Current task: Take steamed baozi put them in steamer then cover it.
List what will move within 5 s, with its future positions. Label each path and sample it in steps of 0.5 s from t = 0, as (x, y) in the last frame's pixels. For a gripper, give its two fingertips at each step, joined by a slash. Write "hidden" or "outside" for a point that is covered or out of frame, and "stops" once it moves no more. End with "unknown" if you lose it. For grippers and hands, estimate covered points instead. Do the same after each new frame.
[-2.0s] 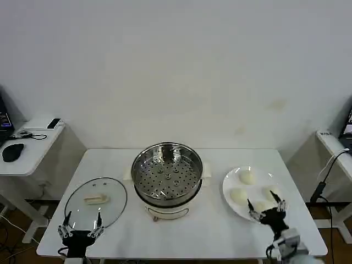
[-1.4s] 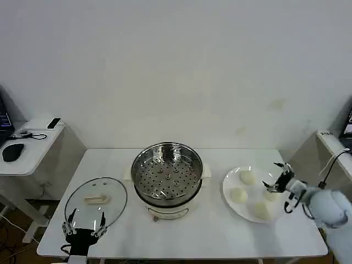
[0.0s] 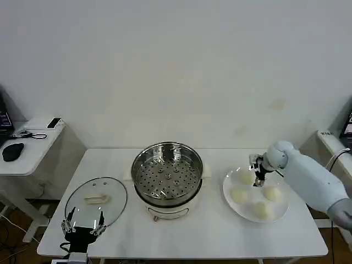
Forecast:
white baozi: (247, 177) (247, 177) (246, 174) (240, 158) (211, 139) (180, 142) (167, 153) (164, 160) stops
right gripper: (254, 185)/(250, 167) (251, 183)/(248, 168) (249, 179)/(248, 166) (243, 163)/(241, 150) (213, 145)/(211, 130) (187, 144)/(179, 132) (176, 153)/(165, 143) (174, 160)/(162, 148) (174, 159)/(157, 144) (181, 154)/(161, 137) (211, 156)/(198, 137)

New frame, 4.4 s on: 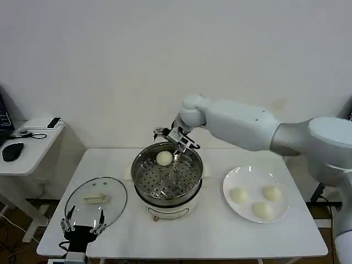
white baozi: (239, 195) (239, 195) (239, 195) (239, 195) (239, 195) (238, 195) (237, 194) (241, 183) (212, 169) (182, 156) (155, 156)
left gripper: (75, 205)/(102, 209) (78, 201)/(105, 206) (79, 200)/(105, 206) (78, 200)/(104, 206) (73, 200)/(100, 206) (70, 201)/(97, 206) (71, 202)/(98, 207) (73, 201)/(100, 206) (70, 199)/(97, 203) (67, 196)/(95, 200) (64, 194)/(92, 198)
right gripper: (174, 155)/(154, 138) (206, 151)/(191, 132) (234, 176)/(225, 155) (252, 196)/(245, 175) (249, 204)/(243, 184) (242, 202)/(238, 183) (240, 201)/(237, 186) (244, 190)/(240, 176) (215, 177)/(212, 162) (187, 163)/(183, 148) (161, 163)/(157, 148)

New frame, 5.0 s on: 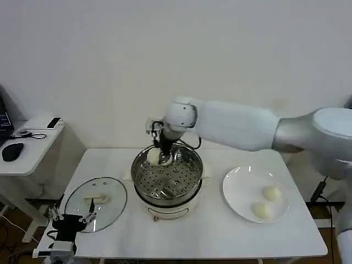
white baozi: (155, 156) (151, 167) (149, 173) stops
left gripper: (64, 194)/(92, 198) (63, 194)/(91, 198) (63, 194)/(91, 197) (64, 194)/(93, 197) (66, 193)/(94, 197) (72, 194)/(99, 199) (76, 197)/(102, 203) (74, 198)/(101, 203) stops
right gripper: (161, 163)/(157, 148) (156, 174)/(147, 157) (157, 177)/(146, 159) (167, 168)/(156, 150) (200, 159)/(191, 139) (240, 175)/(234, 154) (268, 202)/(260, 180) (268, 208)/(261, 187) (268, 215)/(261, 194) (267, 218)/(262, 200) (265, 211)/(261, 196)

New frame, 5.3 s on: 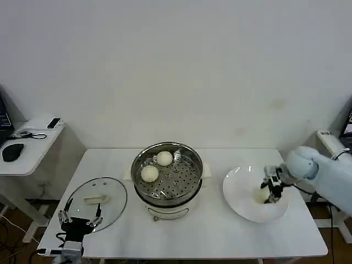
white baozi: (262, 195) (238, 159) (198, 149) (172, 166) (166, 181) (166, 186) stops
left gripper: (73, 198)/(100, 203) (71, 197)/(98, 202) (66, 197)/(94, 202) (62, 198)/(91, 202) (60, 199)/(89, 202) (60, 198)/(89, 202) (60, 197)/(89, 201) (61, 195)/(90, 198) (63, 192)/(91, 196) (66, 193)/(94, 198) (66, 195)/(93, 200)
right gripper: (264, 202)/(261, 188) (240, 166)/(238, 151) (204, 153)/(198, 140) (181, 166)/(169, 156) (175, 180)/(162, 170) (177, 186)/(159, 174) (180, 182)/(157, 167) (190, 168)/(170, 149) (225, 160)/(214, 141) (261, 180)/(253, 160) (275, 196)/(269, 176)

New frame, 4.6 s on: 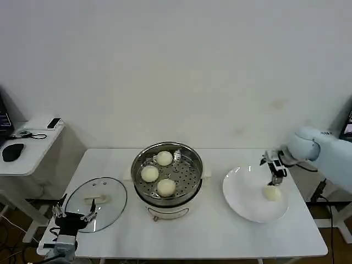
white baozi: (272, 193) (272, 193) (272, 193) (268, 187) (258, 173) (249, 159) (231, 152) (199, 156) (181, 162) (183, 168) (183, 168)
right gripper: (267, 185)/(260, 165) (277, 199)/(271, 179) (275, 199)/(270, 181) (269, 194)/(266, 177) (259, 180)/(257, 164) (249, 166)/(248, 150) (231, 159)/(230, 144) (202, 164)/(199, 148) (185, 169)/(182, 154) (186, 176)/(180, 159) (184, 176)/(176, 158)

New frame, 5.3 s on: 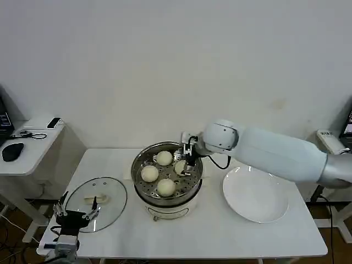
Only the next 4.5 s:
glass lid with cream handle: (96, 205) (96, 205) (96, 205) (96, 205) (96, 205) (96, 205) (96, 205) (95, 204) (92, 203) (81, 197)
left gripper: (68, 191)/(96, 196) (72, 191)/(99, 197) (77, 191)/(103, 197) (78, 191)/(97, 202) (88, 197)/(96, 211) (91, 190)/(94, 204) (91, 183)/(94, 198) (94, 180)/(95, 197) (94, 185)/(93, 191) (81, 179)/(81, 185)
right gripper: (182, 174)/(177, 155) (188, 160)/(193, 141) (193, 146)/(210, 128) (233, 161)/(256, 154) (259, 182)/(286, 180) (261, 191)/(289, 190) (262, 194)/(289, 194) (261, 196)/(287, 196) stops

